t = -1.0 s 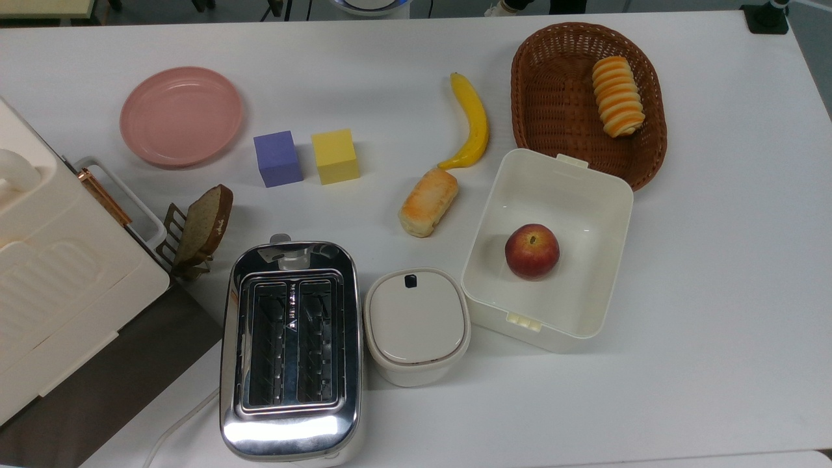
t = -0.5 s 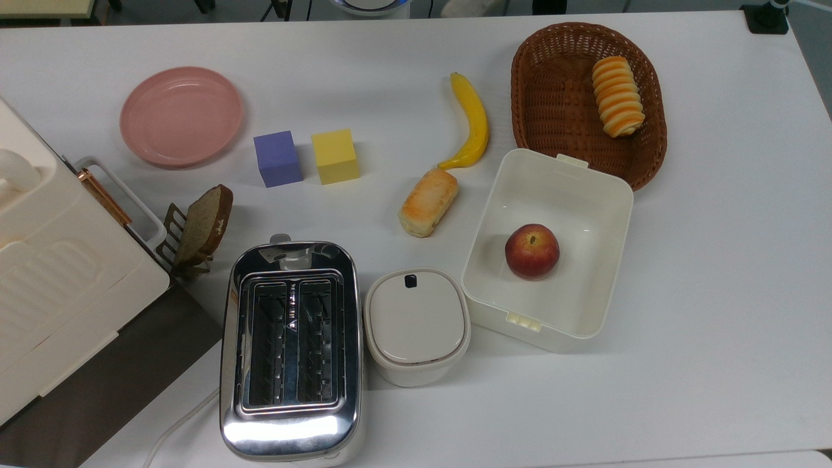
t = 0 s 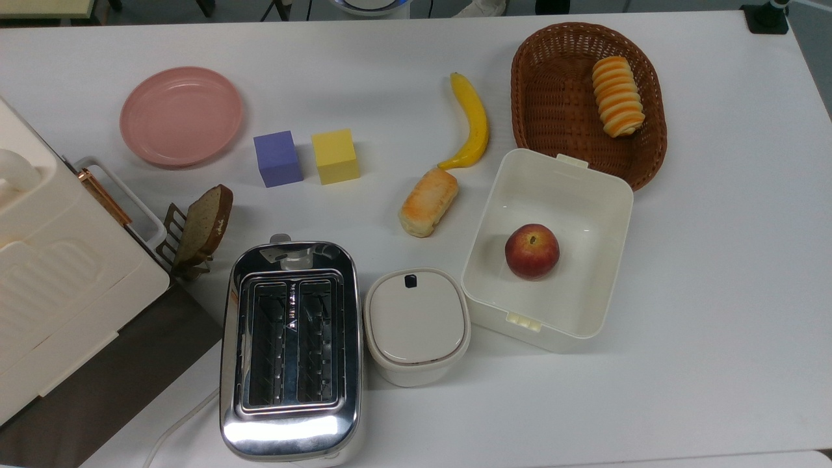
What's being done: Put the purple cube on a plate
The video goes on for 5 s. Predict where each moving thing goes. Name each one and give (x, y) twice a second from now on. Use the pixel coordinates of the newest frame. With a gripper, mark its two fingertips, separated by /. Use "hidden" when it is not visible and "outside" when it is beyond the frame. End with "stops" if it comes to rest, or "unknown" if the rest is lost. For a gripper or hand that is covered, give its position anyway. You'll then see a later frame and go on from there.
purple cube: (278, 159) (278, 159) (278, 159) (278, 159) (278, 159) (278, 159) (278, 159) (273, 151) (250, 120) (202, 113) (170, 108)
gripper: (213, 11)/(282, 14) (221, 13)/(290, 16) (223, 25)/(292, 28) (248, 67)/(314, 68) (279, 114)/(340, 110) (247, 115)/(307, 107) (233, 142)/(288, 132) (250, 163)/(291, 154) (234, 120)/(269, 113) (185, 111)/(220, 108) (150, 106)/(184, 104)

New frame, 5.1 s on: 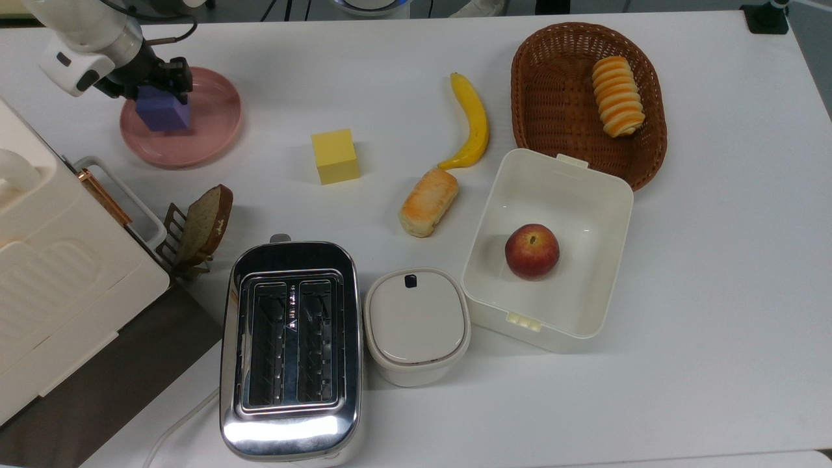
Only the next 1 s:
gripper: (147, 105)/(184, 102) (131, 79)/(189, 76) (208, 51)/(276, 53)

